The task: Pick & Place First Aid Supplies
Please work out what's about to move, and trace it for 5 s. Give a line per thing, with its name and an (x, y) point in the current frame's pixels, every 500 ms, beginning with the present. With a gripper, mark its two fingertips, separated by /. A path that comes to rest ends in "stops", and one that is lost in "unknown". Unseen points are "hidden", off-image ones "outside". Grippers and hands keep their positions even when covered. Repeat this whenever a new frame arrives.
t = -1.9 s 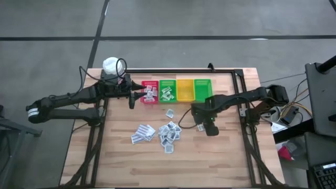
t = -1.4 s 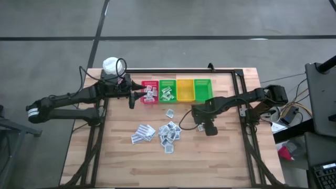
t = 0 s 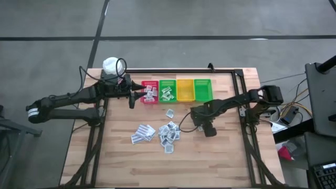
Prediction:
small white bandage packet: (201, 126) (201, 126) (200, 127) (200, 127) (201, 126) (201, 126) (201, 126) (201, 125) (190, 120) (171, 99) (165, 91)
robot's right gripper: (203, 128)/(202, 125) (203, 127)/(202, 125) (203, 127)/(202, 126) (203, 127)/(202, 123) (206, 130)/(205, 124) (206, 128)/(205, 123) (205, 125)/(205, 124) (208, 125)/(208, 125) (189, 121)/(189, 121) (169, 99)/(169, 99) (162, 88)/(162, 88)

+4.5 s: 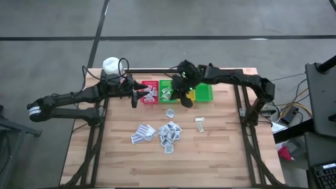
small white bandage packet: (171, 99) (165, 91) hidden (165, 94) stops
robot's right gripper: (169, 99)/(169, 99) (162, 88)/(162, 88) (166, 92)/(166, 92) (168, 94)/(168, 93) (171, 95)/(171, 91) (181, 96)/(181, 93) (197, 106)/(197, 103) (204, 116)/(204, 113) (200, 118)/(200, 116) (203, 120)/(203, 117) (203, 120)/(202, 117)

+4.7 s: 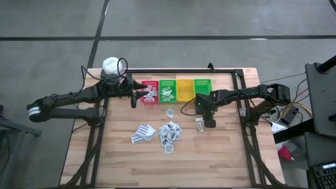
small white bandage packet: (200, 119) (200, 119) (200, 119) (200, 119) (196, 121) hidden hidden (167, 96) stops
robot's left gripper: (147, 86)/(149, 92) (147, 86)/(149, 92) (147, 86)/(149, 92) (147, 86)/(149, 92) (147, 86)/(149, 92) (148, 86)/(149, 91) (148, 86)/(149, 92) (145, 85)/(146, 91) (141, 85)/(142, 91) stops
robot's right gripper: (203, 120)/(202, 117) (203, 121)/(203, 117) (204, 123)/(203, 119) (203, 118)/(203, 118) (198, 122)/(198, 122) (186, 124)/(186, 124) (173, 104)/(173, 104) (168, 92)/(168, 92) (169, 96)/(169, 96) (168, 94)/(168, 94) (169, 95)/(169, 93)

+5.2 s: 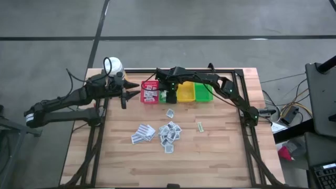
robot's right gripper: (169, 95)/(169, 92) (174, 94)/(175, 90) (175, 99)/(175, 95) (178, 112)/(178, 107) (185, 116)/(185, 112) (197, 123)/(198, 119) (201, 125)/(203, 122) (198, 125)/(201, 122) stops

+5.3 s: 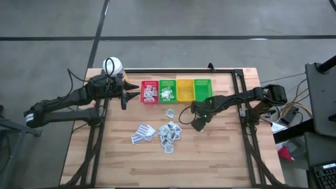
robot's right gripper: (199, 125)/(201, 123) (198, 128)/(200, 126) (199, 126)/(199, 126) (199, 125)/(200, 125) (202, 118)/(202, 118) (202, 118)/(202, 118) (202, 119)/(204, 116) (202, 121)/(204, 116) (203, 119)/(204, 117) (201, 119)/(201, 119) (178, 106)/(178, 106)

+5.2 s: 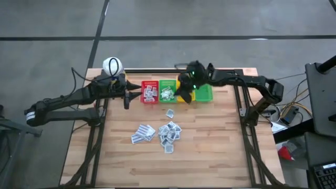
robot's right gripper: (172, 95)/(172, 95) (165, 86)/(165, 86) (166, 92)/(166, 92) (165, 92)/(166, 91) (165, 91)/(166, 88) (170, 96)/(171, 92) (174, 104)/(174, 101) (182, 106)/(182, 104) (188, 106)/(188, 104) (191, 108)/(191, 107) (192, 111)/(192, 109)

